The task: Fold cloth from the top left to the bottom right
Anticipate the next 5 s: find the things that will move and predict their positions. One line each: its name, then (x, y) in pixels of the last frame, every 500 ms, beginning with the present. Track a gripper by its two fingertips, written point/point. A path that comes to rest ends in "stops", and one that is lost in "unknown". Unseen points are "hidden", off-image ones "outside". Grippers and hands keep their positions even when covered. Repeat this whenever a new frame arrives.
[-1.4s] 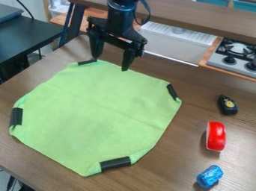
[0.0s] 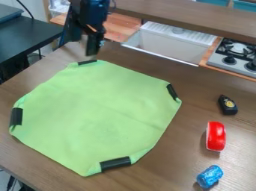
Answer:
green cloth with taped corners: (95, 115) (95, 115) (95, 115) (95, 115) (95, 115) (95, 115) (95, 115) (95, 115) (97, 117) (100, 123) (104, 128)
black robot gripper: (75, 41)/(91, 55) (76, 48)/(88, 60) (77, 53)/(84, 62) (79, 55)/(83, 64) (84, 57)/(88, 66) (91, 59)/(96, 67) (95, 63)/(99, 69) (97, 67)/(99, 69) (106, 75)/(109, 78) (120, 99)/(125, 102) (135, 123)/(141, 127)

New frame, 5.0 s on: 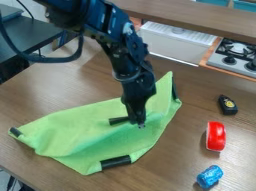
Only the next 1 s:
green cloth with taped corners: (104, 128) (100, 133) (98, 136)
black robot gripper: (135, 123)/(141, 127) (140, 137)/(146, 138) (142, 145)/(149, 144)

